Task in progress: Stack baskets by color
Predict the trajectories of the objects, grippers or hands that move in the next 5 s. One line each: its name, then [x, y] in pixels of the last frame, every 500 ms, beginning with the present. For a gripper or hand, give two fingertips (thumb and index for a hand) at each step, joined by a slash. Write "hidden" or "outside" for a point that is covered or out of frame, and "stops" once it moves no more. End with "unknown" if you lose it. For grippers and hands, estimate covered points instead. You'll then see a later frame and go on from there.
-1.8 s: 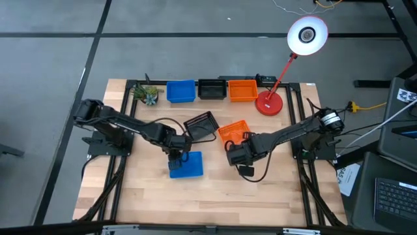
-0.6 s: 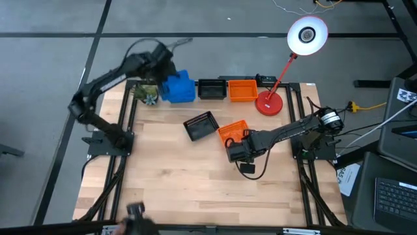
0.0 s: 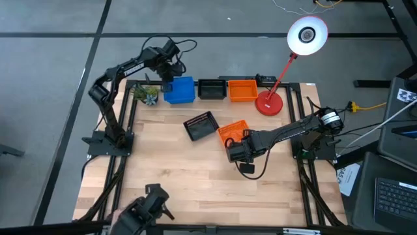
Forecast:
hand on the left: [135, 217]/[133, 202] [137, 215]/[136, 199] [145, 211]/[141, 196] [151, 216]/[146, 201] [154, 216]/[150, 201] [156, 222]/[153, 206] outside outside outside outside outside
robot's left gripper: [172, 81]/[172, 81] [174, 79]/[174, 81] [177, 67]/[177, 70] [178, 70]/[180, 73] [179, 72]/[180, 75] [181, 72]/[182, 75] [179, 105]/[180, 107] [181, 99]/[181, 101] [184, 98]/[184, 99] [177, 105]/[177, 105] [162, 107]/[163, 109]
robot's right gripper: [244, 156]/[245, 150] [244, 156]/[245, 150] [244, 155]/[245, 149] [244, 155]/[245, 149] [244, 155]/[245, 149] [245, 156]/[245, 150] [244, 155]/[245, 149] [245, 155]/[245, 149] [245, 155]/[245, 149] [242, 144]/[242, 138] [238, 147]/[237, 141]

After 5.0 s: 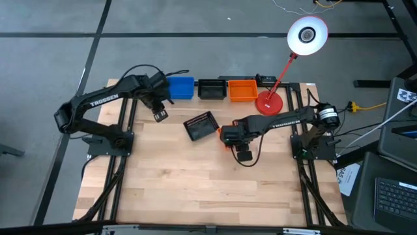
orange plastic basket: [234, 134] [235, 133] [238, 130] [240, 99] [240, 86] [245, 83] [246, 85] [245, 87] stops
robot's left gripper: [162, 107]/[163, 109] [155, 116]/[157, 119] [155, 117]/[157, 120] [154, 110]/[155, 113] [170, 120]/[170, 123] [171, 123]/[171, 126] stops
robot's right gripper: [238, 147]/[237, 141] [237, 149]/[237, 144] [239, 142]/[239, 142] [239, 113]/[239, 113] [235, 98]/[235, 98] [242, 93]/[242, 93] [242, 96]/[243, 94] [243, 99]/[243, 94] [214, 127]/[212, 122] [207, 137]/[205, 132] [209, 137]/[208, 134]

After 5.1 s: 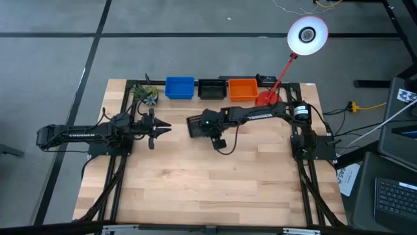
black plastic basket: [203, 125] [206, 91] [211, 77] [213, 86] stops
robot's right gripper: [208, 136]/[208, 135] [210, 102]/[210, 102] [213, 86]/[213, 86] [216, 93]/[216, 92] [216, 91]/[216, 86] [209, 90]/[210, 86] [216, 91]/[216, 86] [210, 89]/[211, 85] [216, 89]/[217, 85] [220, 88]/[220, 84] [235, 116]/[236, 112]

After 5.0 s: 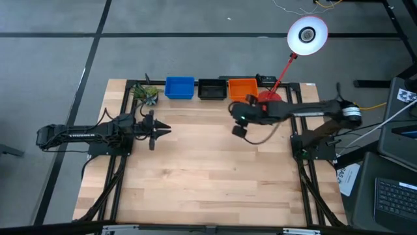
robot's left gripper: [171, 127]/[172, 130] [172, 132]/[171, 135] [170, 117]/[171, 120] stops
robot's right gripper: [235, 116]/[236, 112] [244, 133]/[246, 129] [246, 146]/[246, 141] [248, 152]/[247, 148] [258, 148]/[257, 144] [263, 146]/[263, 141] stops

